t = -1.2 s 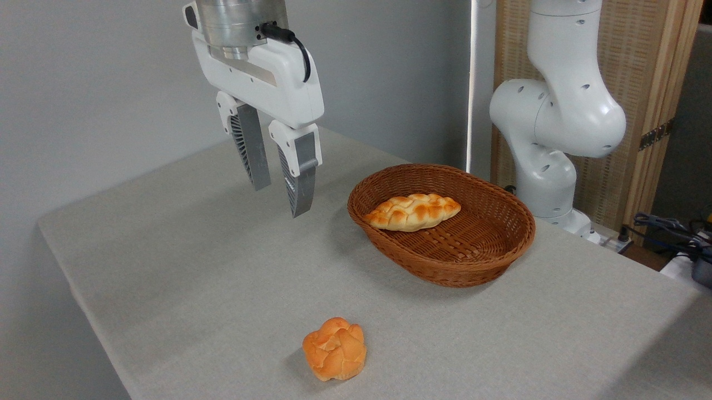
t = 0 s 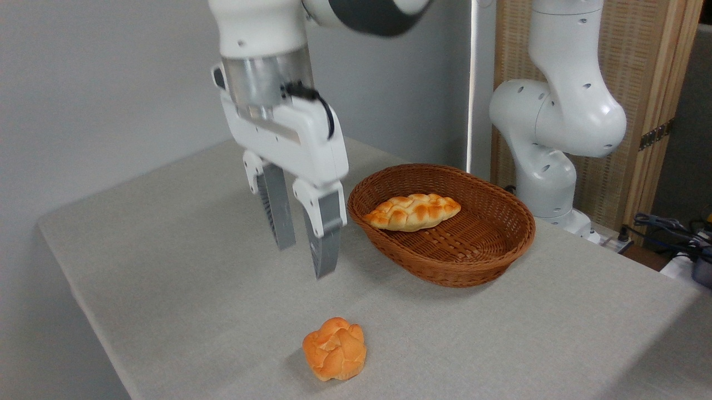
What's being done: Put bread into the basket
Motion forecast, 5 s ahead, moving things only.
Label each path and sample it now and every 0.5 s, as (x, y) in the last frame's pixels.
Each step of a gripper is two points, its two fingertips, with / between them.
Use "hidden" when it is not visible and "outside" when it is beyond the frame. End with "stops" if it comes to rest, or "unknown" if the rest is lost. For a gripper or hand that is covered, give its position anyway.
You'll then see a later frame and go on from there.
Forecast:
round orange bread roll: (335, 349) (335, 349) (335, 349) (335, 349) (332, 350) (330, 348) (332, 335) (338, 294) (395, 220) (422, 212) (439, 221)
white gripper with grey fingers: (287, 248)/(326, 276) (305, 288)/(340, 317) (324, 317)/(357, 347) (326, 328)/(355, 357) (322, 338)/(349, 368) (320, 340)/(343, 366) (322, 328)/(344, 350) (329, 288)/(344, 302) (390, 217)/(399, 226) (418, 211)/(425, 220) (437, 221)/(443, 230)

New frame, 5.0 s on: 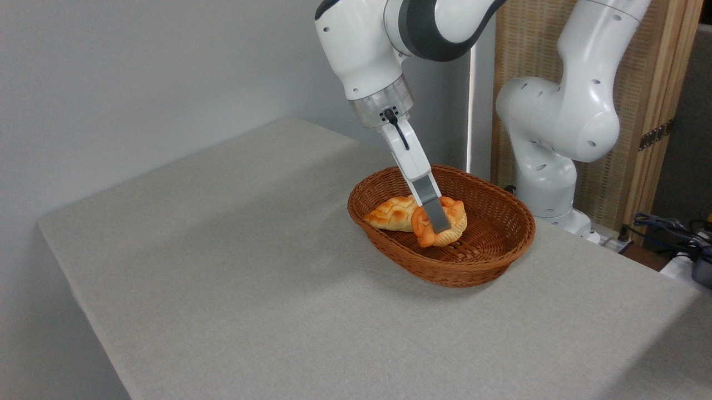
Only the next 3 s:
round orange bread roll: (439, 221) (442, 224) (452, 237) stops
white gripper with grey fingers: (437, 221)/(443, 230) (439, 224)/(445, 234) (399, 197)/(415, 219) (339, 172)/(369, 203) (294, 173)/(330, 203) (281, 181)/(315, 208) (280, 185)/(317, 211)

